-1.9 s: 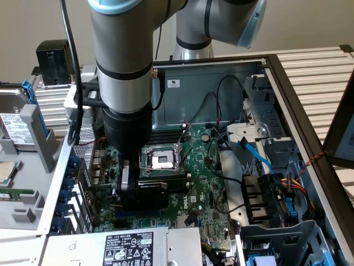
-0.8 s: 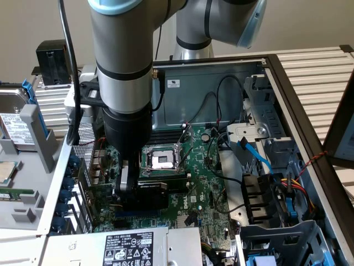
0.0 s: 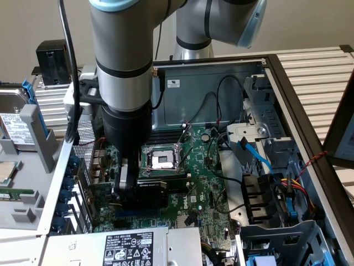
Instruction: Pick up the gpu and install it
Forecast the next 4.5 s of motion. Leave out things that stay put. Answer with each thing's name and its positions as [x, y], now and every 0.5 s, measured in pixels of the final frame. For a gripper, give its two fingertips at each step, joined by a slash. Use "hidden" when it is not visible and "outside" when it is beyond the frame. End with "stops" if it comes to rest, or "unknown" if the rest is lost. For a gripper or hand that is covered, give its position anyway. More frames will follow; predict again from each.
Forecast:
black graphics card: [131, 197] [131, 195] [131, 195] [131, 196] [133, 195] [134, 194] [135, 193] [137, 192] [137, 191] [137, 189]
black robot gripper: [127, 199]/[129, 190] [126, 198]/[129, 188] [126, 197]/[129, 187] [127, 198]/[130, 188] [129, 196]/[132, 187] [131, 195]/[132, 185] [132, 193]/[133, 184] [133, 192]/[134, 183] [134, 191]/[135, 182] [135, 188]/[135, 179]

